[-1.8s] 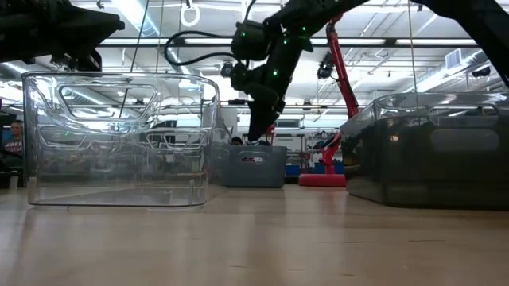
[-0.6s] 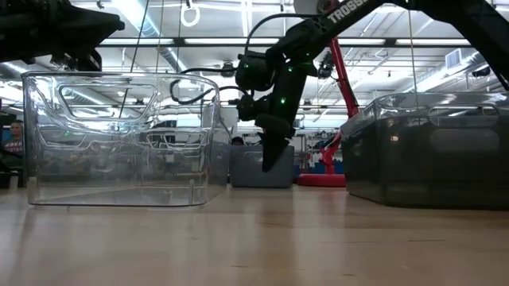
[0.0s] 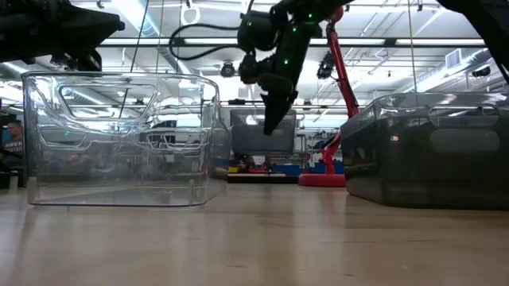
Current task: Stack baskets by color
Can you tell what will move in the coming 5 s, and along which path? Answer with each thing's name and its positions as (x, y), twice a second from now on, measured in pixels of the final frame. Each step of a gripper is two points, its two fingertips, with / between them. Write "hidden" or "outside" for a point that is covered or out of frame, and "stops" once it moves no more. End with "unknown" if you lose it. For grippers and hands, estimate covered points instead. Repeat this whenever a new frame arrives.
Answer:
translucent gray basket: (263, 133) (266, 99) (303, 65) (361, 49) (400, 54) (413, 69) (425, 83) (429, 92) (425, 92) (420, 95) (414, 110)
stack of dark gray baskets: (431, 151) (431, 151) (431, 151) (431, 151) (431, 151) (431, 151) (431, 151) (430, 151) (428, 151) (423, 150) (416, 150)
robot's right gripper: (266, 133)/(266, 133) (269, 97)/(269, 97) (307, 51)/(307, 51) (378, 26)/(378, 26) (436, 3)/(436, 3) (450, 35)/(449, 35) (460, 57)/(460, 57) (463, 73)/(463, 73) (457, 69)/(457, 69) (441, 65)/(441, 65) (433, 101)/(433, 102)

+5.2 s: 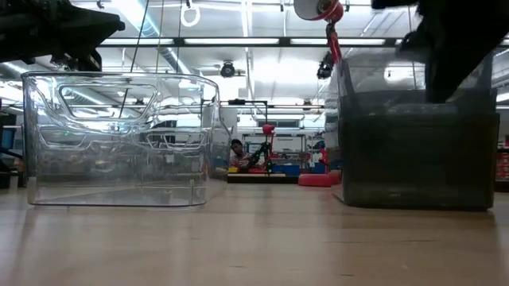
translucent gray basket: (412, 119) (404, 118) (392, 106) (369, 131) stops
stack of dark gray baskets: (413, 150) (406, 145) (397, 128) (370, 153) stops
robot's left gripper: (120, 24)/(118, 21) (120, 24)/(118, 21) (120, 24)/(118, 21) (120, 25)/(118, 22) (120, 24)/(118, 21) (120, 24)/(118, 21) (120, 24)/(118, 21) (120, 24)/(118, 21) (118, 21)/(116, 18) (130, 23)/(129, 21) (160, 31)/(159, 27)
robot's right gripper: (431, 106)/(431, 106) (416, 98)/(409, 105) (405, 66)/(400, 83) (389, 84)/(386, 95) (371, 76)/(371, 82) (340, 95)/(341, 99) (296, 76)/(298, 81) (241, 40)/(244, 46) (244, 34)/(246, 40) (282, 13)/(283, 20) (330, 5)/(327, 12)

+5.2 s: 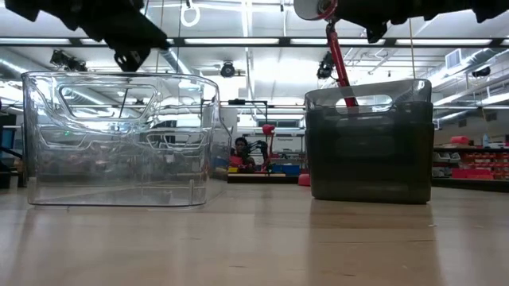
clear plastic basket: (87, 156) (87, 156) (87, 156) (87, 156) (87, 156) (87, 156) (87, 156) (87, 156) (88, 156) (89, 155) (90, 145)
robot's left gripper: (167, 46)/(166, 42) (154, 68)/(143, 49) (150, 65)/(134, 40) (130, 66)/(119, 59) (88, 89)/(83, 88) (86, 113)/(82, 113) (77, 119)/(69, 118) (70, 135)/(59, 136) (74, 147)/(67, 149) (67, 154)/(67, 154) (67, 141)/(67, 141)
robot's right gripper: (337, 2)/(333, 11) (345, 1)/(339, 11) (340, 6)/(336, 13) (346, 5)/(340, 13) (348, 1)/(342, 10) outside/(342, 8) outside/(342, 8) outside/(343, 7) stops

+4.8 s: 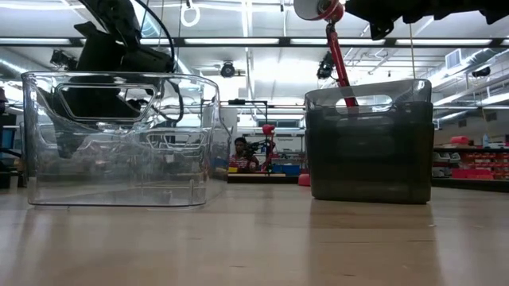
clear plastic basket: (89, 155) (93, 129) (109, 98) (126, 88) (156, 83) (170, 84) (170, 99) (170, 123) (172, 144) stops
robot's left gripper: (67, 152)/(67, 152) (73, 119)/(73, 119) (107, 90)/(107, 90) (124, 85)/(124, 85) (165, 68)/(165, 68) (173, 78)/(173, 78) (178, 92)/(178, 92) (172, 111)/(172, 111) (167, 130)/(167, 130) (168, 129)/(165, 130) (166, 113)/(162, 113)
robot's right gripper: outside/(344, 6) outside/(344, 6) outside/(344, 6) outside/(344, 3) outside/(345, 1) outside stops

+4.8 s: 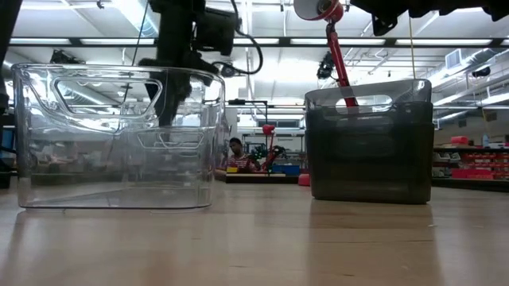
clear plastic basket: (119, 136) (119, 136) (119, 136) (119, 136) (119, 136) (119, 136) (119, 136) (124, 108) (130, 80) (129, 45) (161, 29)
robot's left gripper: (166, 123)/(162, 124) (169, 93)/(166, 91) (177, 58)/(172, 48) (148, 70)/(140, 54) (148, 71)/(139, 50) (123, 128)/(105, 121) (135, 163)/(122, 163) (120, 175)/(120, 175) (129, 92)/(129, 92) (130, 30)/(130, 30) outside

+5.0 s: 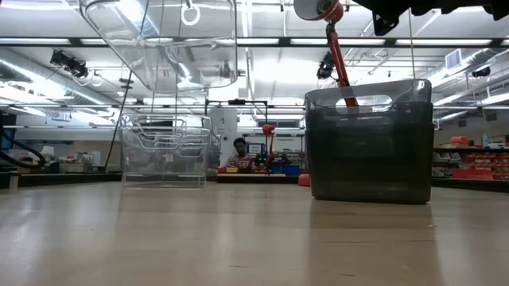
clear plastic basket: (161, 29) (187, 29) (182, 39) (175, 60) (177, 84) (174, 101) (185, 101) (181, 129) stops
clear plastic basket: (169, 145) (169, 145) (169, 145) (169, 145) (169, 145) (169, 145) (180, 143) stops
clear plastic basket: (168, 157) (168, 157) (168, 157) (168, 157) (168, 157) (168, 157) (178, 156) stops
robot's left gripper: outside (183, 2)/(183, 2) (191, 26)/(191, 26) (171, 63)/(171, 62) (174, 89)/(174, 89) (169, 105)/(169, 105) (185, 104)/(185, 104) (184, 104)/(184, 102) (205, 70)/(205, 65) (221, 52)/(219, 47) (190, 62)/(188, 58)
robot's right gripper: outside outside outside outside outside outside outside outside outside outside outside/(381, 0)

